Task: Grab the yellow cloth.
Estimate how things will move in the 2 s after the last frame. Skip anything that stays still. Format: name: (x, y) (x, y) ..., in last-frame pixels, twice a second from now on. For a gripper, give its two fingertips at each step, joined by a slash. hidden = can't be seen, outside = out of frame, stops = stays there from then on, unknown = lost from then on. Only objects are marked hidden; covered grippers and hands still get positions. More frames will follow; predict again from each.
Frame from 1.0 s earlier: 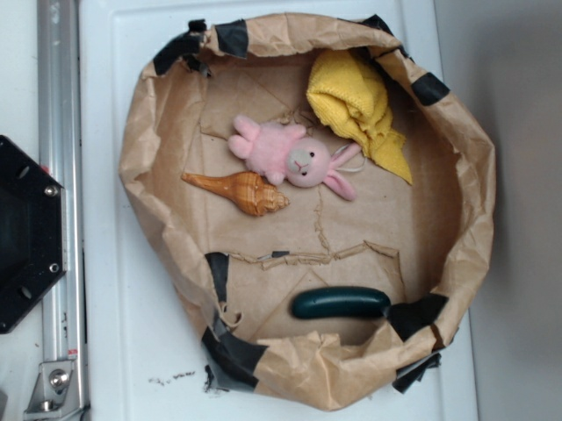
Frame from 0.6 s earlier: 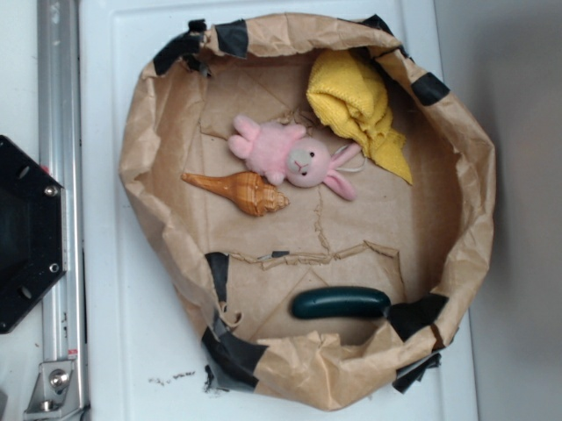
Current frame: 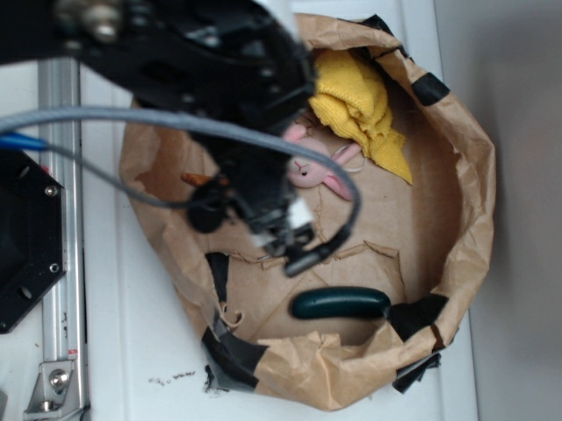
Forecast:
yellow cloth: (357, 109) (357, 109) (357, 109) (358, 110) (366, 123)
black robot gripper: (235, 195)/(279, 170) (328, 167)/(370, 139) (351, 145)/(394, 116) (366, 143)/(406, 115) (375, 147)/(396, 132)

